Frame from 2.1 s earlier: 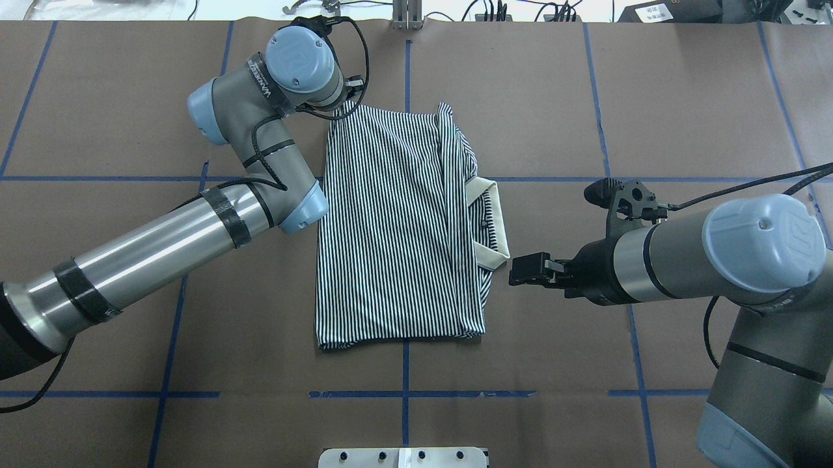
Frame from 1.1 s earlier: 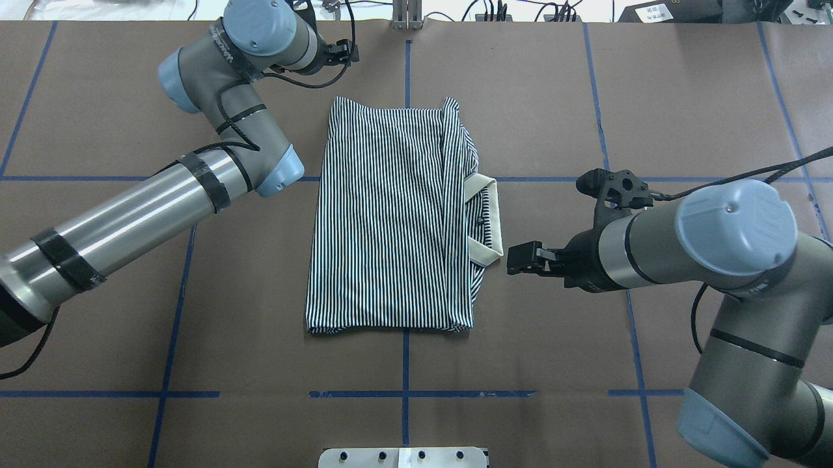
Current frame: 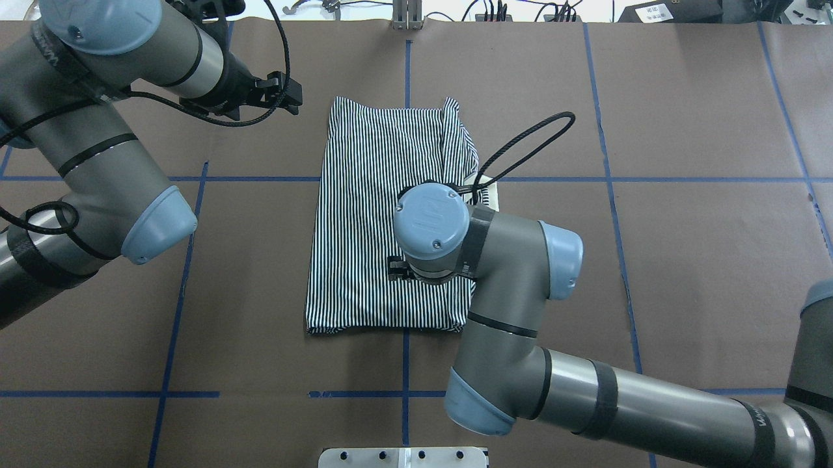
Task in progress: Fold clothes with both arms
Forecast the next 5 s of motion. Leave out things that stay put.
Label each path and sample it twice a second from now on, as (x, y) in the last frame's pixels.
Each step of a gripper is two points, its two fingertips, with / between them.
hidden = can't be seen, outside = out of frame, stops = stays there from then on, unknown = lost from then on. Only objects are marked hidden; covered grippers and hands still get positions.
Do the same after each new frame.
robot's left gripper: (241, 113)/(295, 108) (237, 120)/(291, 115) (239, 122)/(292, 117) (242, 125)/(296, 121) (244, 128)/(297, 123) (246, 130)/(299, 126) (251, 133)/(303, 129) stops
robot's right gripper: (412, 276)/(463, 272) (414, 290)/(463, 280) (433, 298)/(480, 287) (440, 307)/(486, 293) (440, 310)/(487, 296) (456, 304)/(502, 289) (465, 304)/(512, 289) (452, 302)/(499, 286) (451, 304)/(498, 288) (455, 306)/(501, 290) (457, 308)/(503, 292)

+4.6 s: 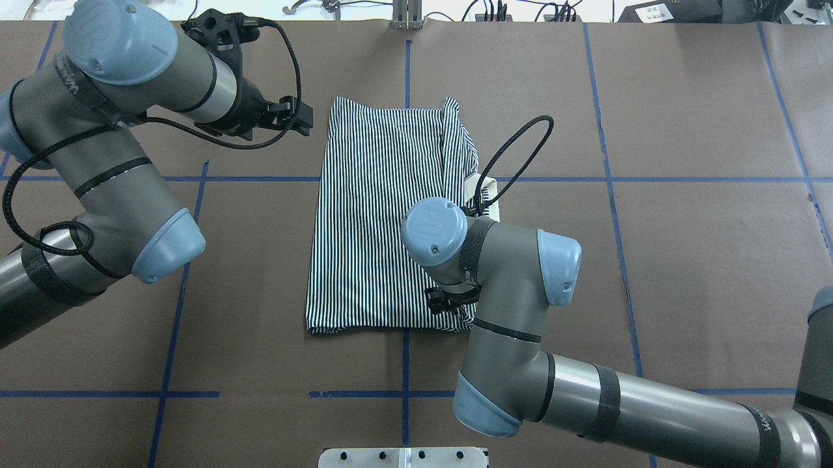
robot's right gripper: (455, 307)/(502, 291) (458, 308)/(504, 292) (487, 304)/(533, 288) (509, 289)/(559, 272) (455, 271)/(502, 253) (458, 290)/(502, 272) (467, 292)/(511, 274) (491, 279)/(536, 262) (528, 261)/(575, 242) (469, 217)/(514, 198) (447, 207)/(490, 190)

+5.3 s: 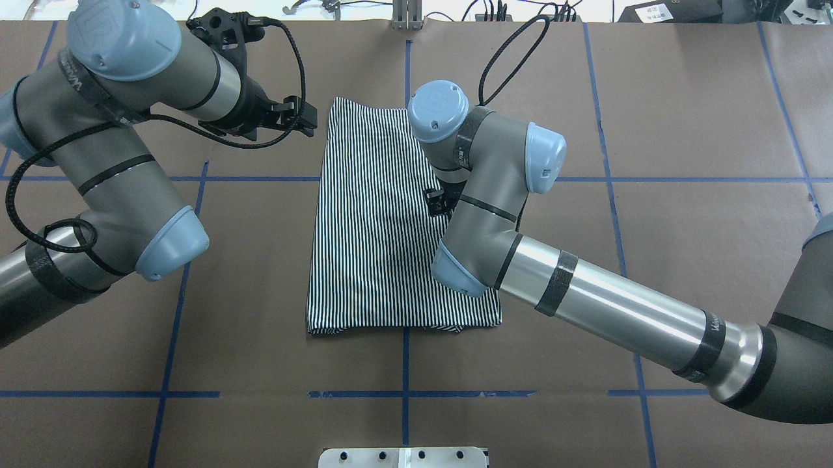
robot's left gripper: (257, 134)/(310, 131) (258, 134)/(310, 131) (259, 134)/(311, 131) (259, 135)/(311, 131) (260, 134)/(312, 131) (253, 160)/(304, 151) (290, 265)/(336, 240) (302, 322)/(344, 291) (298, 329)/(340, 298) stops
robot's right gripper: (449, 212)/(492, 195) (455, 217)/(498, 199) (461, 219)/(504, 202) (513, 215)/(558, 195) (515, 202)/(563, 182) (474, 185)/(525, 169) (480, 198)/(536, 191) (472, 199)/(528, 199) stops

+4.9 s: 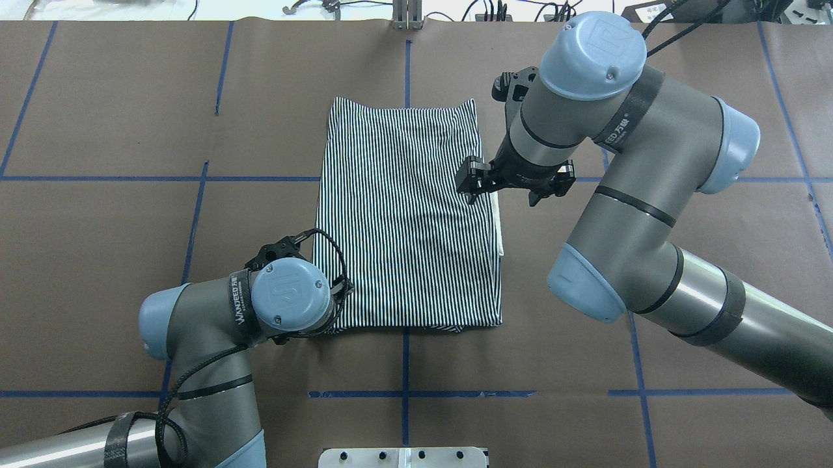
robot's left gripper: (298, 326)/(336, 298) (309, 318)/(326, 305) (311, 317)/(327, 306) (309, 318)/(325, 307) (312, 317)/(323, 309) (316, 318)/(316, 318) (317, 315)/(318, 315) (319, 310)/(320, 309) stops
robot's right gripper: (470, 200)/(526, 200) (469, 199)/(526, 200) (471, 200)/(527, 200) (472, 200)/(528, 201) (472, 200)/(528, 201) (473, 199)/(529, 200) (467, 206)/(524, 213) (447, 237)/(498, 260) (432, 262)/(470, 297) (416, 256)/(447, 292) (427, 262)/(458, 299)

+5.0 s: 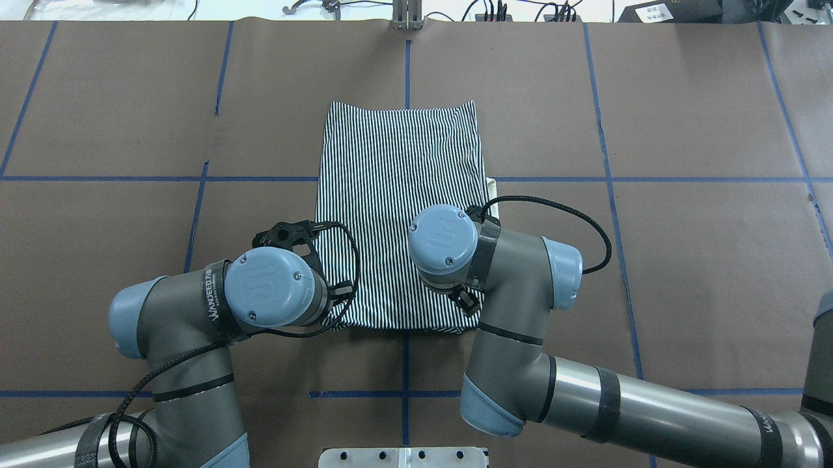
striped shirt with white collar: (406, 220) (406, 220) (406, 220) (406, 220) (406, 219) (406, 219) (405, 219) (405, 220) (401, 251) (398, 245) (397, 232)
robot's left gripper: (321, 304)/(322, 303) (321, 304)/(322, 303) (321, 303)/(322, 303) (321, 302)/(322, 302) (321, 301)/(322, 301) (322, 301)/(322, 301) (322, 301)/(323, 301) (325, 304)/(326, 303) (326, 347)/(326, 347) (328, 351)/(328, 351) (320, 286)/(321, 286)
robot's right gripper: (428, 263)/(458, 299) (436, 290)/(469, 326) (437, 299)/(469, 334) (437, 297)/(468, 330) (442, 296)/(462, 318) (441, 296)/(457, 314) (443, 303)/(445, 305) (441, 305)/(443, 307) (442, 333)/(444, 335) (450, 320)/(452, 322) (445, 268)/(447, 270)

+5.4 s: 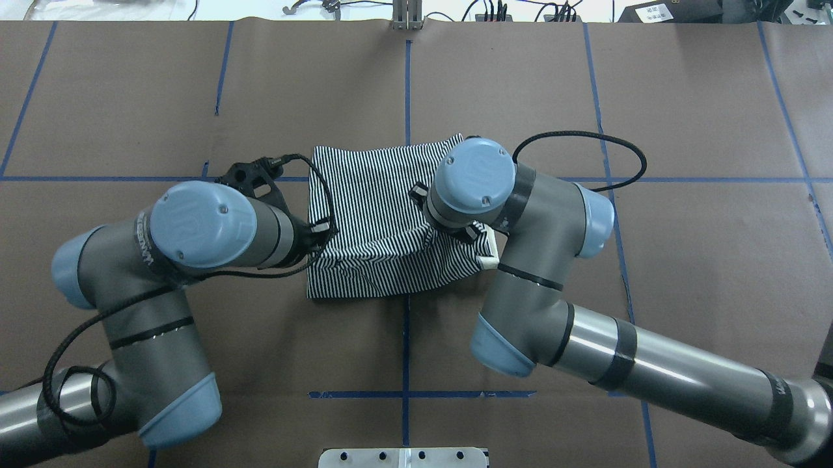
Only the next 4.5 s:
striped shirt with white collar: (397, 218) (396, 199) stops
robot's left gripper: (315, 247)/(315, 247) (293, 154)/(301, 150) (257, 135)/(297, 119) (212, 121)/(260, 109) (54, 88)/(108, 93) outside outside outside outside outside
robot's right gripper: (434, 221)/(436, 223) (427, 139)/(431, 142) (435, 83)/(467, 107) (482, 54)/(527, 71) (669, 54)/(720, 55) outside outside outside outside outside

